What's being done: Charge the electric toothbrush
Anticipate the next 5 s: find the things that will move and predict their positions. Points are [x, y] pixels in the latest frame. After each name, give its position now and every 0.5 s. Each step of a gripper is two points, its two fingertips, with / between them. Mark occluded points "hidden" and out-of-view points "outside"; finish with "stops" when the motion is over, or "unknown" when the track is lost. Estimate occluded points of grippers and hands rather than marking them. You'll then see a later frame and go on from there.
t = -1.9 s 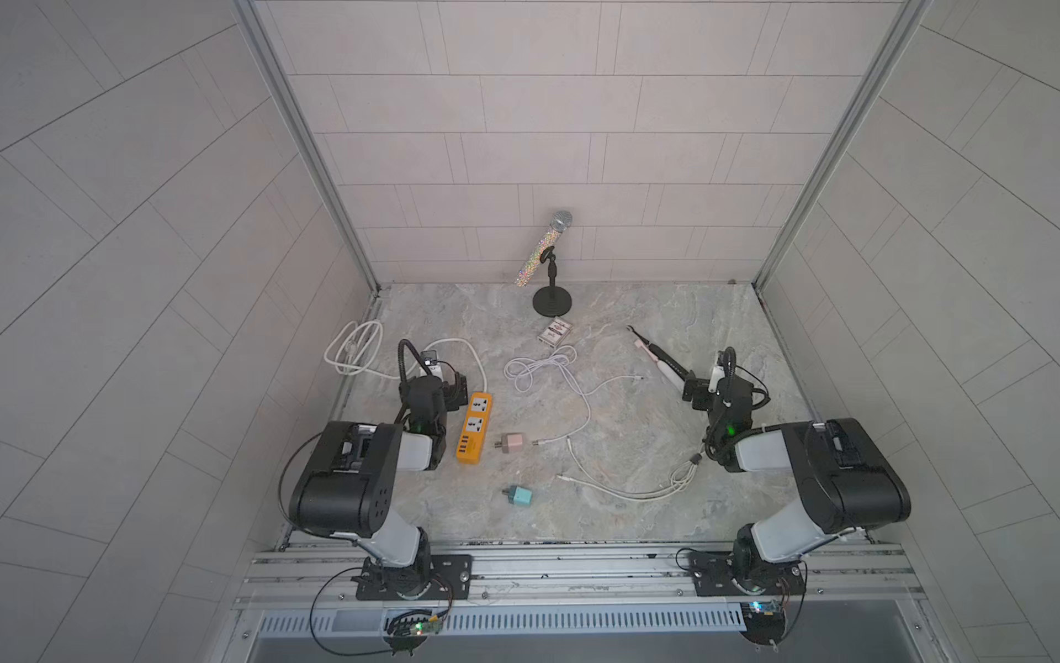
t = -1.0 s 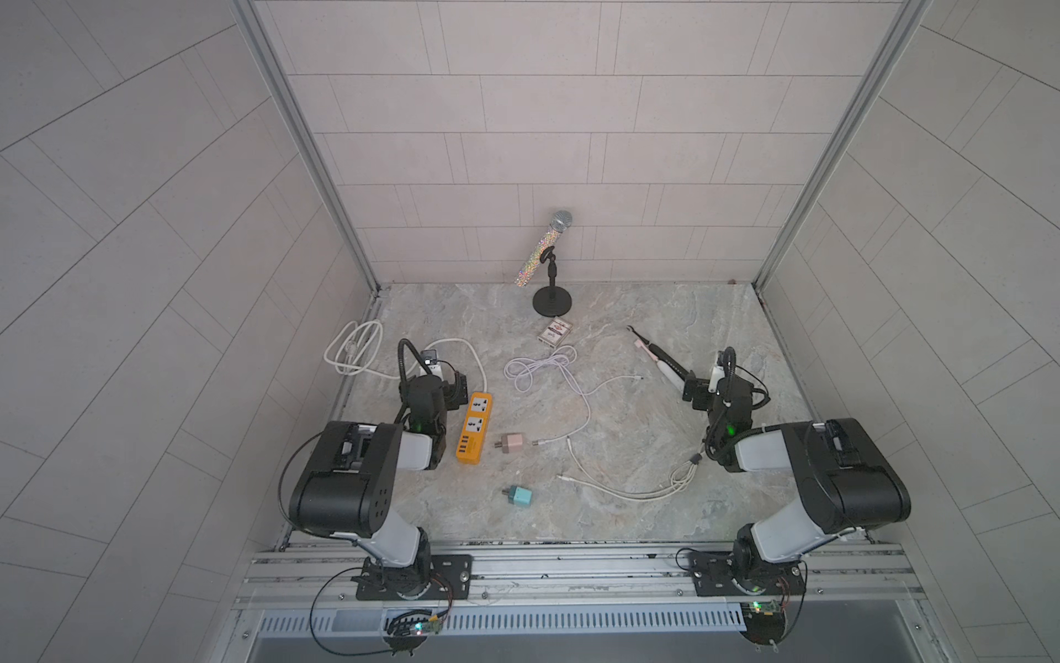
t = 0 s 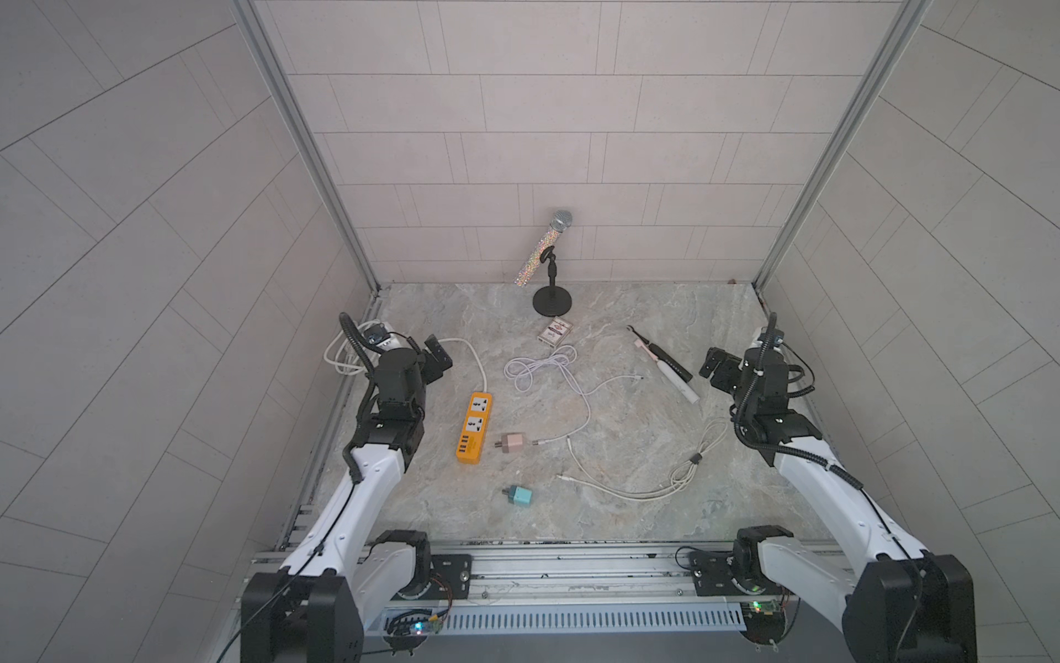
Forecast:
white USB cable: [646, 481] [646, 481] [646, 481] [646, 481] [646, 481] [645, 481] [643, 481] hidden [626, 472] stops
left gripper: [424, 343]/[434, 336] [473, 389]/[479, 394] [486, 415]/[491, 424] [479, 417]/[485, 427] [477, 416]/[484, 426] [477, 416]/[484, 426] [478, 416]/[487, 426] [481, 415]/[497, 426] [528, 404]/[553, 423] [560, 406]/[581, 419] [573, 413]/[580, 418]
right gripper: [704, 361]/[714, 350] [642, 442]/[639, 424] [606, 491]/[595, 471] [586, 502]/[574, 484] [575, 499]/[565, 486] [571, 493]/[566, 485] [570, 485]/[568, 482] [579, 475]/[578, 471] [590, 477]/[588, 474] stops

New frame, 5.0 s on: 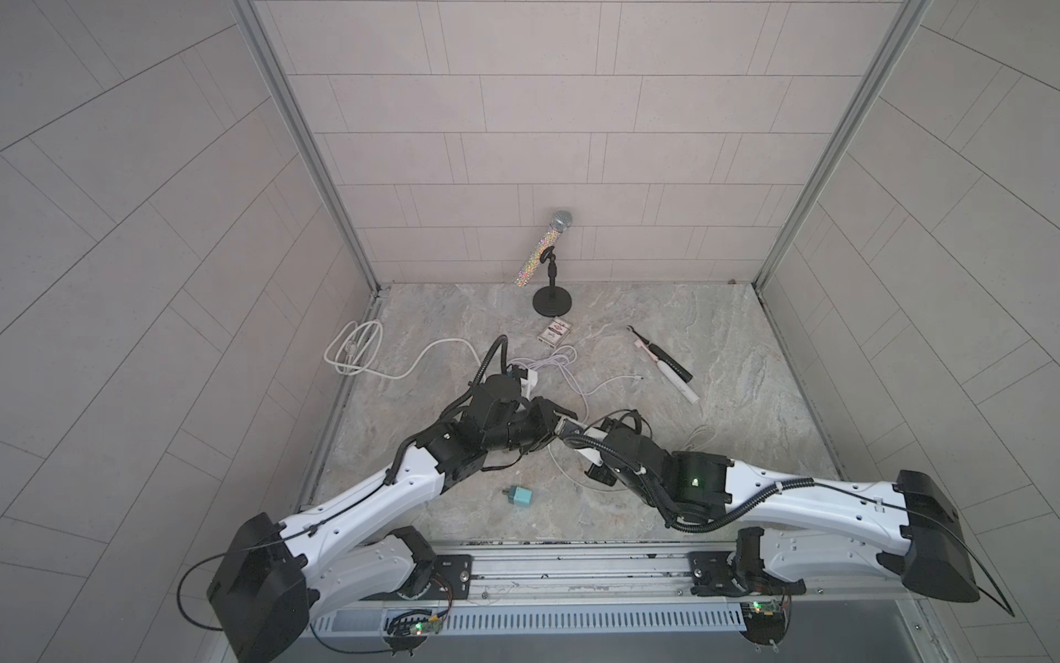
left gripper: [573, 413]/[580, 418] [575, 411]/[579, 415] [579, 409]/[580, 412] [586, 408]/[586, 411] [572, 415]/[573, 420] [557, 422]/[560, 429] [544, 433]/[547, 442] [537, 460]/[534, 473] [530, 487]/[520, 504] stops
right gripper: [591, 474]/[590, 471] [586, 462]/[584, 456] [584, 446]/[583, 439] [586, 426]/[588, 419] [592, 428]/[593, 422] [598, 430]/[599, 425] [603, 432]/[603, 429] [601, 437]/[601, 434] [600, 443]/[600, 439] [597, 445]/[597, 442] [594, 450]/[594, 447]

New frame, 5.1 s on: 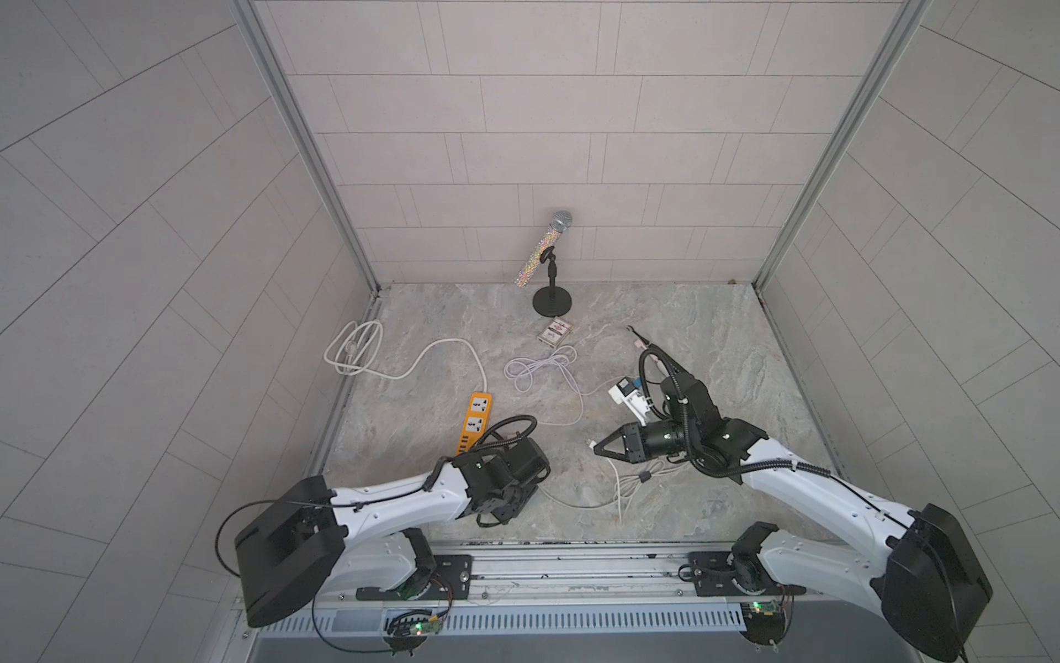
teal USB charger: hidden [520, 443] [535, 433] [535, 427] [535, 424] [535, 424] [536, 423] stops
white USB cable: [618, 482] [605, 491] [601, 487] stops
left gripper: [527, 487]/[518, 502] [523, 434]/[515, 449] [537, 423]/[528, 439] [537, 417]/[528, 435] [538, 414]/[528, 433] [538, 414]/[529, 432] stops
right gripper: [593, 451]/[593, 448] [575, 466]/[575, 462] [552, 449]/[552, 446] [546, 446]/[546, 443] [542, 445]/[542, 442] [542, 443]/[542, 440] [543, 441]/[543, 438] stops

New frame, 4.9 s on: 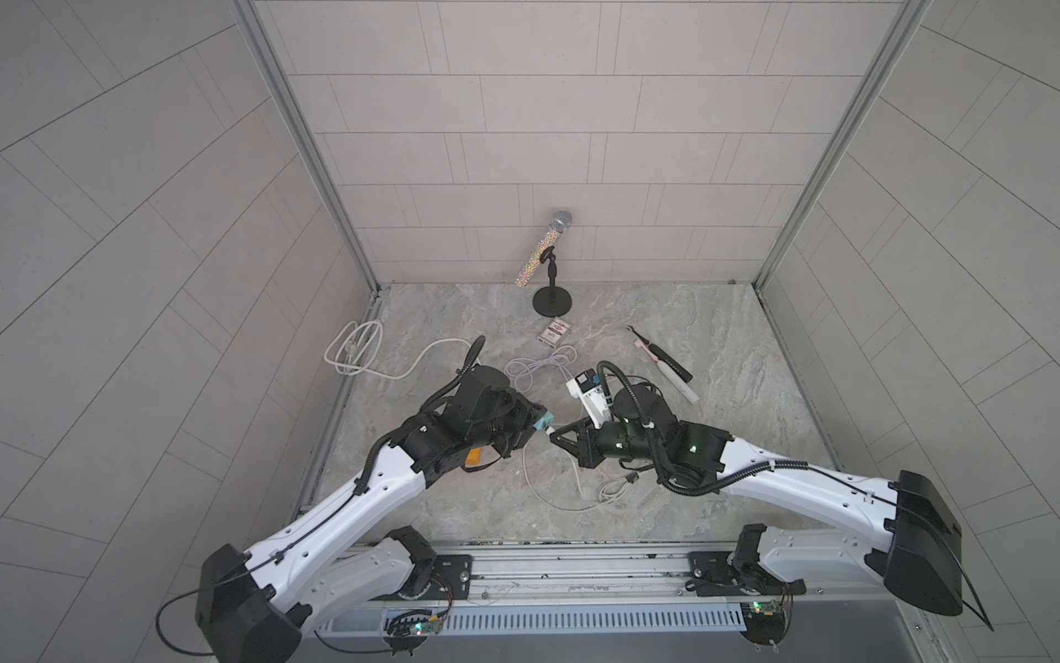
teal USB charger: [543, 421] [543, 418] [542, 415] [545, 413] [547, 409] [548, 409] hidden hidden [571, 414] stops
left gripper: [545, 409]/[535, 429] [546, 408]/[536, 427] [545, 407]/[535, 424] [550, 405]/[540, 420] [552, 400]/[542, 416] [555, 401]/[545, 416] [555, 396]/[545, 411] [563, 398]/[552, 414] [577, 405]/[563, 424] stops
right gripper: [550, 438]/[550, 434] [549, 436]/[549, 433] [547, 433]/[547, 430] [551, 430]/[551, 427] [552, 424]/[552, 420] [552, 421]/[552, 418] [552, 417]/[552, 413] [565, 408]/[573, 400] [587, 406]/[608, 390] [590, 417]/[602, 395] [592, 426]/[588, 396]

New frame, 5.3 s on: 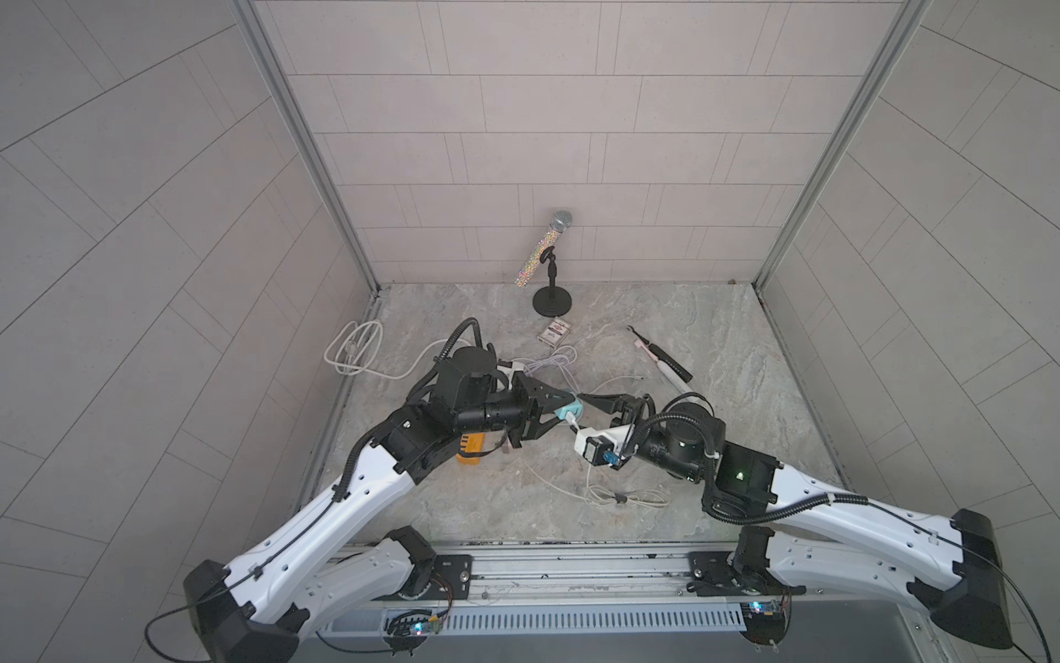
teal USB charger: [568, 408] [570, 406] [570, 404] [568, 400] [568, 394] [573, 388] [581, 383] [590, 377] [589, 383] [586, 391] [583, 398]
left gripper: [575, 398]/[560, 418] [576, 396]/[562, 416] [575, 393]/[562, 414] [572, 390]/[559, 411] [571, 385]/[557, 409] [566, 383]/[551, 409] [558, 383]/[541, 411] [550, 383]/[532, 412] [529, 385]/[518, 410] [506, 389]/[504, 407] [488, 389]/[493, 402]
right gripper: [593, 431]/[580, 396] [598, 421]/[610, 384] [589, 412]/[616, 384] [562, 414]/[590, 401] [555, 407]/[579, 394] [559, 399]/[582, 387] [569, 391]/[592, 382] [579, 384]/[603, 377] [581, 390]/[597, 381] [580, 399]/[587, 387] [580, 406]/[580, 392]

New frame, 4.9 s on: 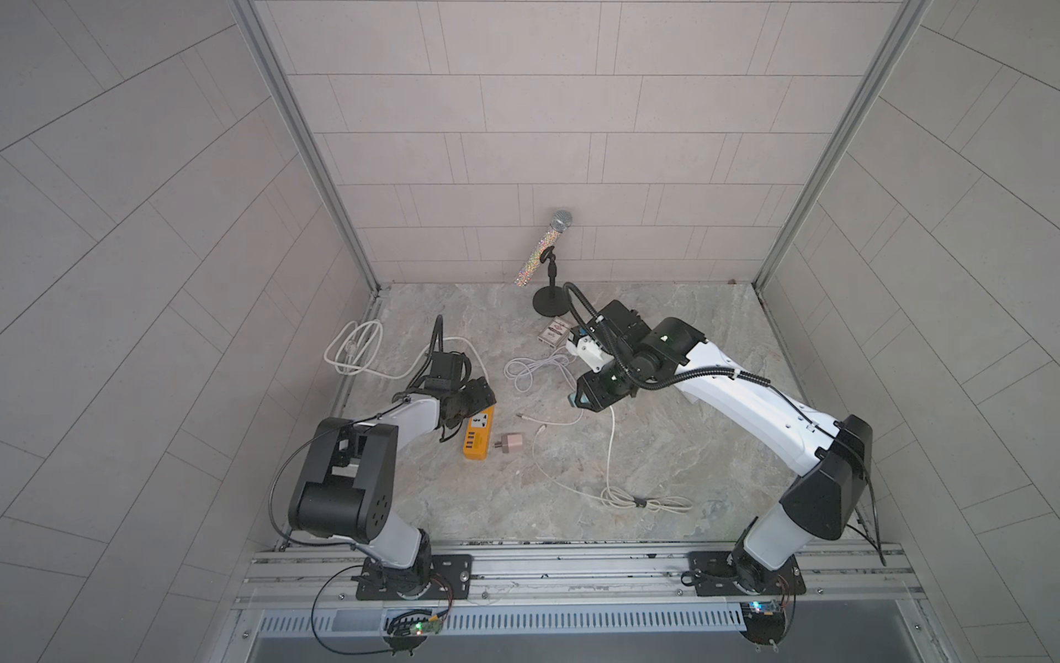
teal USB charger: [583, 398] [585, 399] [585, 401] [586, 403] [571, 391] [528, 409] hidden hidden hidden hidden hidden
white USB cable: [616, 486] [618, 486] [618, 486] [619, 487] [618, 474] [601, 471] [592, 473] [586, 473] [590, 468] [594, 462] [596, 459]
orange power strip: [479, 424] [480, 423] [485, 424] [495, 448] [489, 469] [489, 469] [489, 469] [492, 468] [508, 465] [524, 461] [533, 459]
left gripper: [487, 391]/[492, 404] [490, 381]/[495, 393] [492, 398]/[500, 404] [500, 424]/[508, 429] [500, 446]/[508, 451] [462, 434]/[470, 448] [464, 439]/[472, 450] stops
right gripper: [580, 406]/[580, 391] [583, 408]/[581, 393] [585, 409]/[583, 394] [586, 411]/[585, 396] [571, 399]/[568, 385] [532, 418]/[522, 404] [521, 432]/[510, 420] [514, 443]/[502, 433] [524, 445]/[512, 436] [534, 446]/[521, 439] [540, 448]/[527, 441]

